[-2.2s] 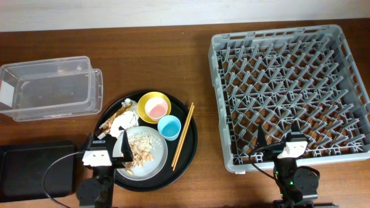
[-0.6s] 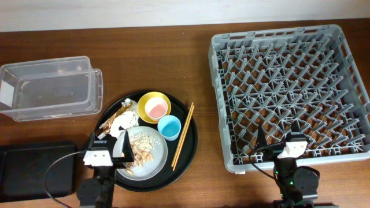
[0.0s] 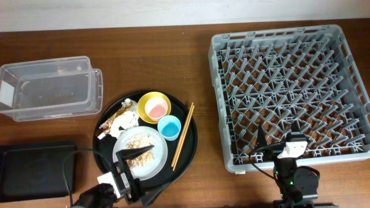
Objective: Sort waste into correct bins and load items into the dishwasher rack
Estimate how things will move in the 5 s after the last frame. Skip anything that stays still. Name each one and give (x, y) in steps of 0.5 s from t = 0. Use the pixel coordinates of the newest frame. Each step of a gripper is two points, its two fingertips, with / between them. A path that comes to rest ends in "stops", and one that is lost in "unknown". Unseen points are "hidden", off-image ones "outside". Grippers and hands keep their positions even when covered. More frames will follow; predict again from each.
crumpled white napkin: (124, 120) (124, 120) (124, 120) (124, 120) (124, 119) (126, 115) (59, 77) (49, 78) (59, 90) stops
gold foil wrapper: (114, 118) (114, 118) (114, 118) (115, 118) (114, 117) hidden (94, 114) stops
robot's left gripper: (154, 148)/(170, 184) (110, 114)/(141, 122) (115, 120)/(131, 116) (112, 120)/(123, 116) (122, 123)/(122, 123) (118, 118)/(118, 118) (58, 67)/(58, 67) (45, 93)/(66, 71) (86, 118)/(94, 108) (74, 139)/(77, 123) (80, 133)/(81, 117)

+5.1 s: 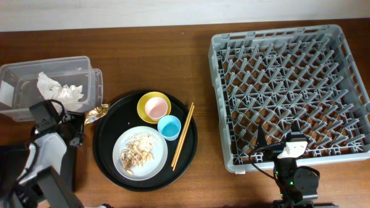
gold foil wrapper: (94, 114) (80, 100) (65, 86) (51, 72) (44, 86) (37, 101) stops
robot's left gripper: (80, 133)/(81, 117) (83, 127)/(83, 120) (84, 125)/(84, 125) (28, 76)/(28, 76) (25, 82)/(39, 61) (114, 116)/(126, 105) (68, 127)/(97, 107) (56, 147)/(82, 120) stops
robot's right gripper: (261, 126)/(291, 124) (261, 126)/(291, 124) (261, 126)/(291, 124) (261, 126)/(291, 124) (261, 126)/(291, 124) (261, 126)/(291, 124) (261, 126)/(291, 124) (239, 147)/(246, 130) (239, 158)/(252, 147) (213, 159)/(230, 144) (144, 133)/(174, 118)

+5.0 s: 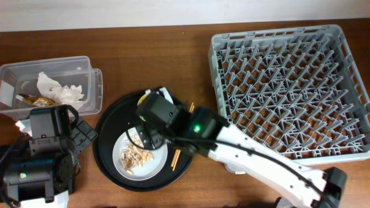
light blue cup: hidden hidden hidden hidden hidden hidden (261, 85) (265, 88) stops
pink cup: hidden hidden (156, 108) (156, 108) (156, 108) (156, 108) (156, 108) (156, 108) hidden hidden (221, 54)
robot's right gripper: (144, 133)/(174, 118) (152, 132)/(167, 124) (152, 132)/(165, 126) (160, 132)/(160, 132) (206, 84)/(206, 84) (260, 62)/(260, 62) (282, 78)/(283, 80) (239, 71)/(253, 69) (138, 116)/(152, 107) (145, 114)/(148, 112) (160, 73)/(160, 73)

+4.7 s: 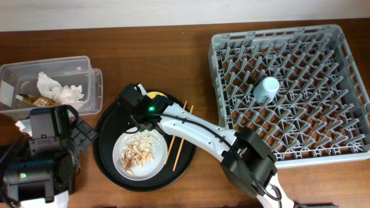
pink cup: hidden (221, 54) (246, 49) (243, 54) (246, 60) (264, 59) (281, 58) (285, 57) (279, 57) (276, 57) (285, 57)
robot's right gripper: (147, 113)/(147, 113) (219, 44)/(220, 44) (255, 42)/(255, 42) (255, 49)/(255, 49) (287, 41)/(295, 48) (241, 54)/(244, 55) (269, 47)/(276, 48) (303, 42)/(318, 54) (294, 57)/(300, 61) (288, 59)/(288, 59) (273, 54)/(273, 54)

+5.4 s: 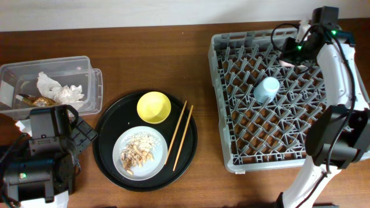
pink cup: (292, 58) (299, 56) (298, 56) (291, 57) (293, 57) (304, 56) (311, 56) (312, 55) (315, 54) stops
robot's right gripper: (283, 57)/(283, 57) (302, 48)/(302, 48) (324, 46)/(327, 48) (304, 44)/(305, 44) (296, 42)/(296, 42) (312, 56)/(312, 56) (330, 64)/(330, 65) (333, 65)/(333, 65) (323, 72)/(323, 72) (340, 36)/(359, 46) (299, 44)/(318, 54)

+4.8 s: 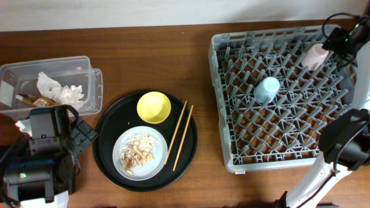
wooden chopstick: (183, 138) (183, 138) (183, 138) (186, 127) (189, 116) (242, 84) (244, 92) stops
wooden chopstick: (176, 133) (176, 133) (176, 133) (176, 133) (176, 133) (176, 133) (176, 133) (176, 133) (176, 133) (185, 125) (222, 85)
robot's right gripper: (326, 45)/(348, 56) (225, 62)/(244, 67) (185, 114)/(199, 114) (183, 133)/(191, 135) (191, 103)/(192, 103) (243, 73)/(246, 73) (209, 92)/(226, 93) (176, 115)/(186, 118) (173, 122)/(182, 125) (180, 124)/(181, 125) (249, 73)/(250, 73)

